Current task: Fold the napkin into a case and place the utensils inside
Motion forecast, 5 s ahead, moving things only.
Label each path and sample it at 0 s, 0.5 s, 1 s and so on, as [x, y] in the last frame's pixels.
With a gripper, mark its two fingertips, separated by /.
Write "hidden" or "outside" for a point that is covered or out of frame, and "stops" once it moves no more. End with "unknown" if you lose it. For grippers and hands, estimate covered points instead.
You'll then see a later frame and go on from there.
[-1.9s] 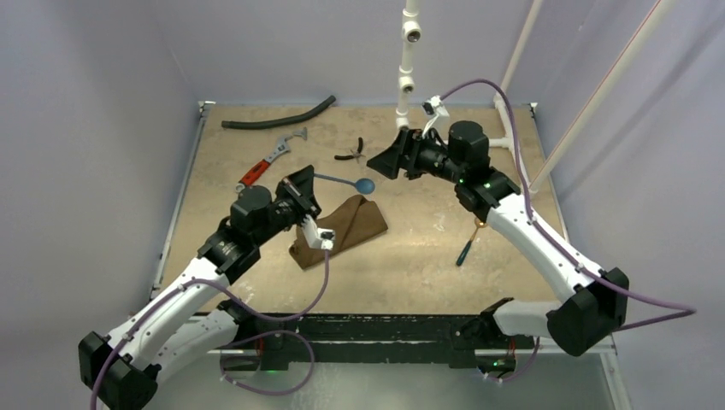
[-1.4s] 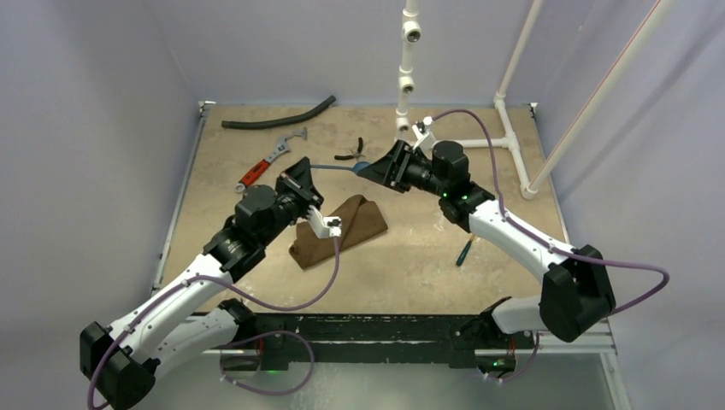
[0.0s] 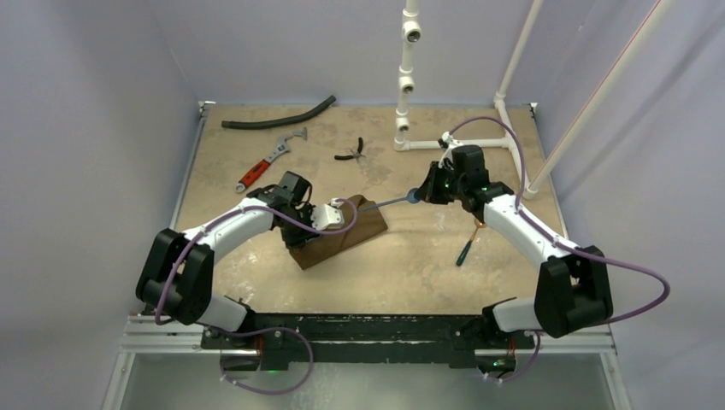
blue spoon: [392, 202] [381, 214] [370, 223] [359, 226] [348, 229] stops
robot's left gripper: [301, 235]/[303, 246] [301, 240]/[303, 247] [301, 240]/[303, 246] [302, 241]/[303, 246] [302, 241]/[303, 246] [301, 239]/[303, 248] [298, 217]/[308, 246] [301, 178]/[314, 210] [303, 174]/[316, 206] [307, 176]/[320, 207] [312, 173]/[326, 204]
robot's right gripper: [417, 194]/[417, 194] [409, 206]/[409, 206] [391, 214]/[391, 214] [369, 217]/[369, 217] [358, 217]/[365, 216] [377, 203]/[404, 204] [479, 192]/[501, 212] [483, 202]/[495, 215] [479, 217]/[482, 221] [470, 216]/[476, 223] [449, 224]/[461, 232]

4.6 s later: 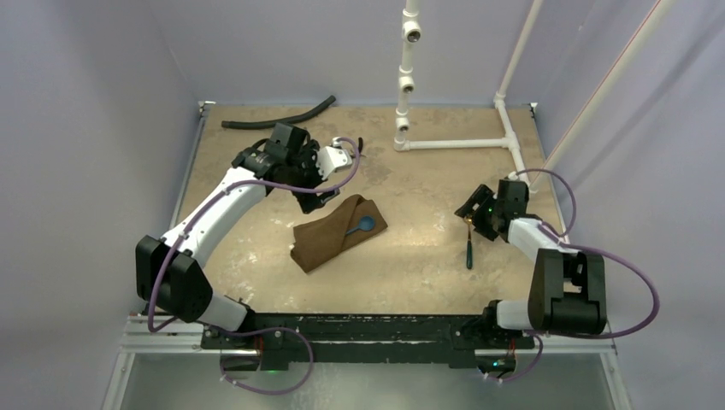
gold spoon with green handle: [469, 238] [461, 243] [452, 248] [452, 248] [450, 245] [434, 220] [378, 219] [329, 224] [329, 216] [333, 193] [330, 175]
robot's left gripper: [310, 174]/[324, 205] [312, 172]/[326, 203] [311, 175]/[325, 206] [311, 175]/[325, 206] [310, 174]/[324, 205] [306, 168]/[319, 202] [315, 163]/[314, 204] [310, 182]/[301, 204] [305, 193]/[304, 196] [298, 168]/[297, 171] [295, 161]/[294, 164]
robot's right gripper: [457, 213]/[474, 227] [446, 233]/[448, 234] [426, 228]/[448, 237] [439, 239]/[457, 253] [455, 237]/[462, 243] [446, 219]/[446, 219] [365, 178]/[365, 178] [318, 213]/[318, 213] [313, 212]/[315, 209] [366, 163]/[386, 165] [357, 170]/[364, 176]

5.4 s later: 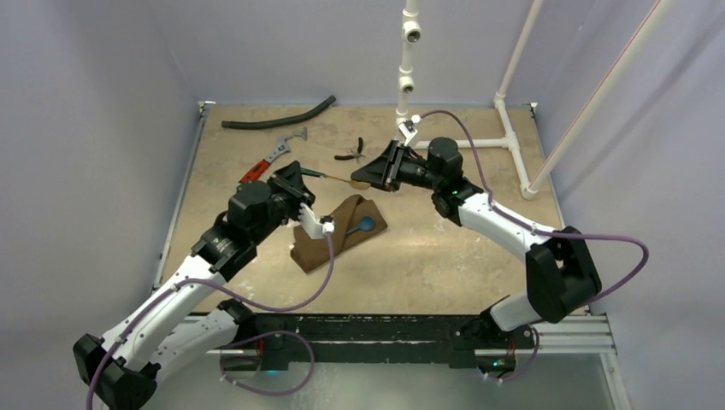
gold spoon with green handle: [334, 178] [337, 178] [358, 180] [393, 192] [396, 207] [380, 219] [358, 224] [341, 228] [336, 232] stops
robot's left gripper: [299, 164]/[299, 167] [299, 163]/[298, 166] [309, 175]/[305, 209] [296, 232]/[300, 248] [298, 236]/[301, 246] [297, 240]/[299, 246] [297, 241]/[299, 245] [297, 242]/[299, 246] [295, 235]/[300, 249] [284, 184]/[304, 209] [268, 199]/[295, 213]
robot's right gripper: [351, 175]/[354, 178] [351, 182]/[352, 183] [377, 173]/[377, 173] [414, 188]/[414, 188] [416, 201]/[416, 201] [400, 211]/[400, 211] [375, 212]/[375, 212] [352, 222]/[352, 222] [345, 210]/[368, 206] [420, 172]/[451, 173] [476, 178]/[507, 189]

